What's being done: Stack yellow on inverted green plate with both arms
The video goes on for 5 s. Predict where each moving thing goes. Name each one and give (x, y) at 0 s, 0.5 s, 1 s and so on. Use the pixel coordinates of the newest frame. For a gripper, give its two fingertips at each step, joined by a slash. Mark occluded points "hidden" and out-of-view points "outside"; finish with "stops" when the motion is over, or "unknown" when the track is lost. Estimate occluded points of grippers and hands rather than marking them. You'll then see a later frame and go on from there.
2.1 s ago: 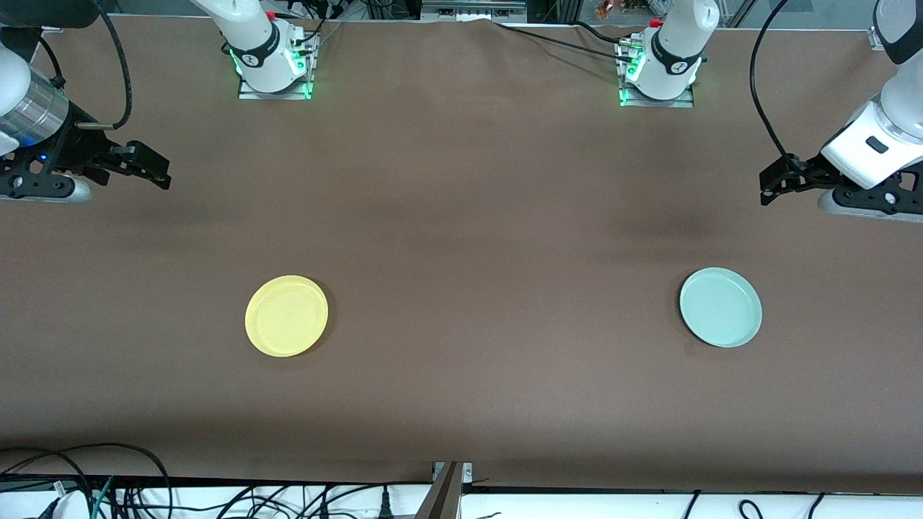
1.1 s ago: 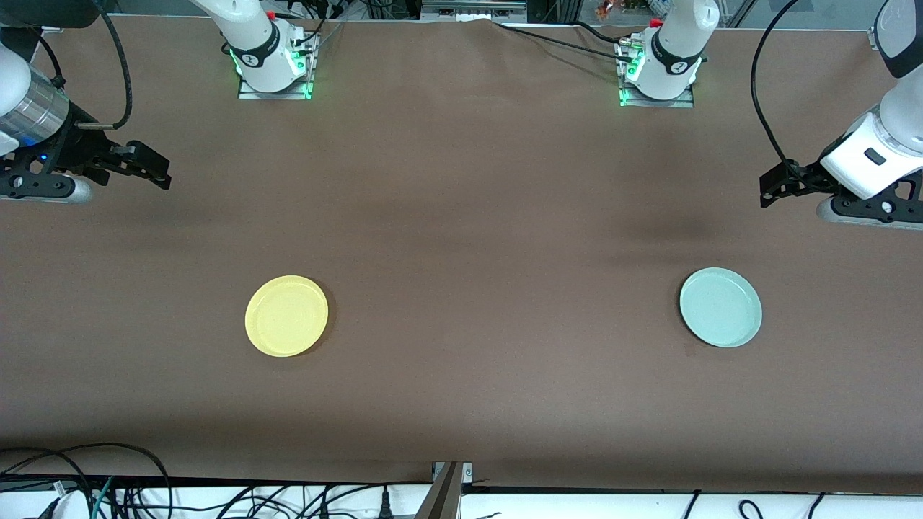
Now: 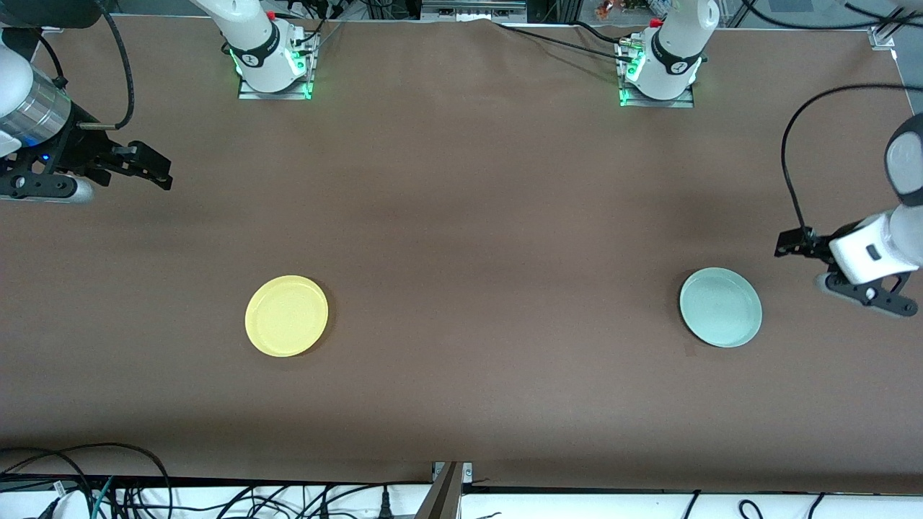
pale green plate: (721, 307) (721, 307) (721, 307) (721, 308) (723, 314) (711, 301) (679, 288) (613, 266) (561, 254) (534, 244) (525, 244)
robot's left gripper: (778, 255)/(826, 272) (763, 298)/(802, 320) (745, 313)/(777, 333) (745, 320)/(759, 328) (765, 336)/(765, 336) (764, 333)/(765, 334) (720, 305)/(722, 306) (633, 274)/(634, 275) (570, 247)/(570, 247) (531, 227)/(531, 227) (518, 232)/(520, 231)

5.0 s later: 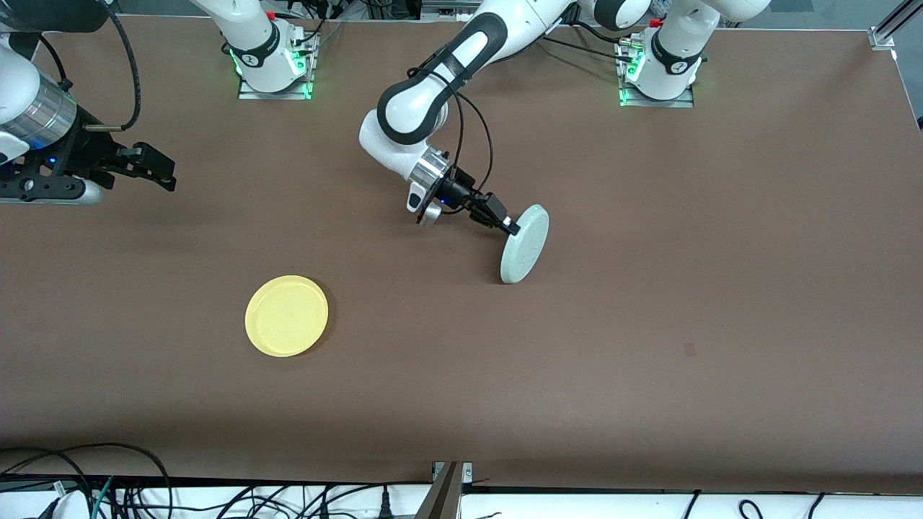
pale green plate: (525, 244) (509, 249) (500, 254) stops
yellow plate: (287, 316) (287, 316) (287, 316) (287, 316) (287, 316) (287, 316) (287, 316) (288, 316) (300, 311) (337, 294) (430, 259)
robot's left gripper: (517, 232)/(518, 231) (460, 233)/(478, 236) (440, 255)/(474, 263) (534, 285)/(583, 285) (662, 289)/(717, 290) (727, 248)/(786, 249) (778, 207)/(836, 210) (763, 182)/(823, 187) stops
robot's right gripper: (114, 184)/(170, 186) (114, 185)/(170, 186) (121, 197)/(176, 196) (141, 240)/(192, 232) (180, 291)/(224, 281) (208, 314)/(248, 305) (222, 327)/(258, 319) (243, 327)/(261, 323) (250, 322)/(251, 321) (289, 301)/(290, 301) (396, 259)/(397, 259)

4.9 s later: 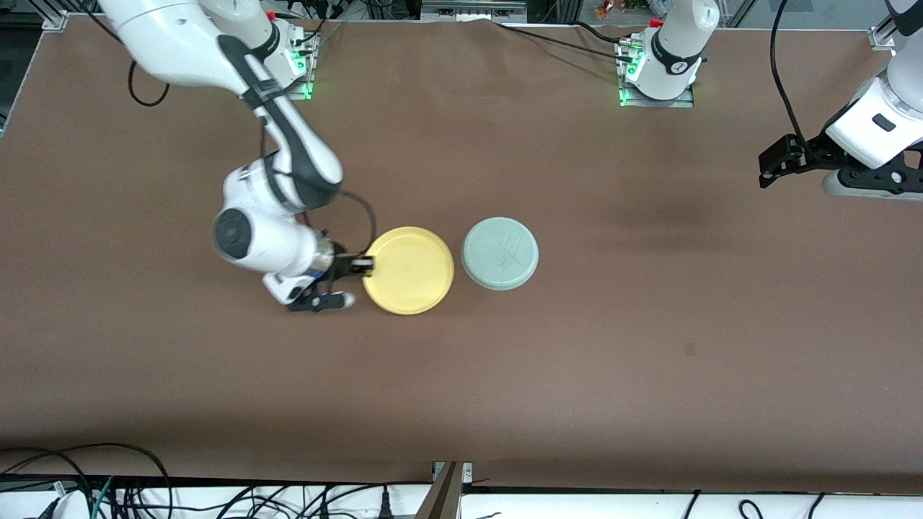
yellow plate: (408, 270) (493, 228) (495, 236) (496, 241) stops
robot's right gripper: (368, 272)/(369, 272) (457, 225)/(458, 225) (456, 233)/(457, 233) (458, 237)/(459, 237) (457, 239)/(464, 239) (444, 243)/(476, 245) (432, 252)/(468, 256) (335, 247)/(376, 256) (218, 189)/(264, 196) (156, 160)/(211, 160) (153, 161)/(209, 158)

